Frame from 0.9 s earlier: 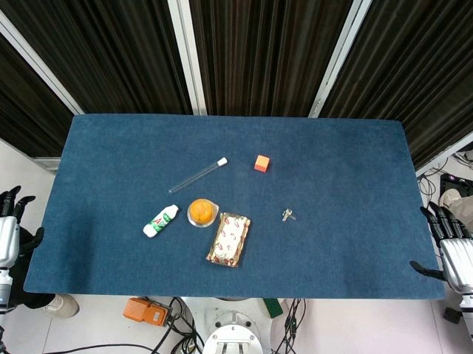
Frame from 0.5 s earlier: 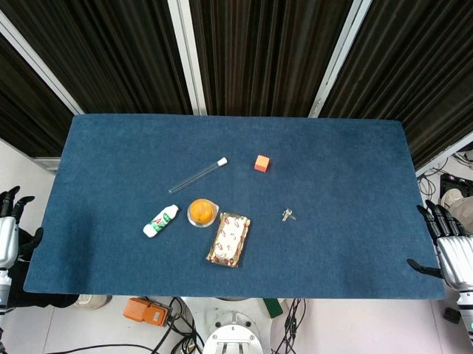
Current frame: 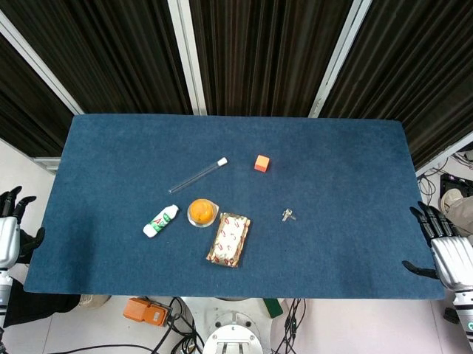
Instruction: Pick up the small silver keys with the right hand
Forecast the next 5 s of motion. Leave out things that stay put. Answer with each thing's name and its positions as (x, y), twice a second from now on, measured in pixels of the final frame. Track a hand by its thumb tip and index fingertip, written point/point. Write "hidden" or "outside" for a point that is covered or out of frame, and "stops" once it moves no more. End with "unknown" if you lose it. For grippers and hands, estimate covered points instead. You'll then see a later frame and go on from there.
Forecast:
small silver keys: (288, 215) (288, 215) (288, 215) (288, 215) (288, 215) (288, 215) (287, 215) (287, 214) (287, 212) (279, 203) (274, 198)
right robot hand: (404, 262)/(411, 208) (368, 244)/(362, 205) (332, 227)/(322, 203) (307, 218)/(299, 204) (294, 215)/(290, 206) (289, 214)/(286, 209) (287, 214)/(285, 210) (285, 213)/(285, 210) (286, 214)/(285, 210) (277, 207)/(278, 204) (272, 203)/(273, 200)

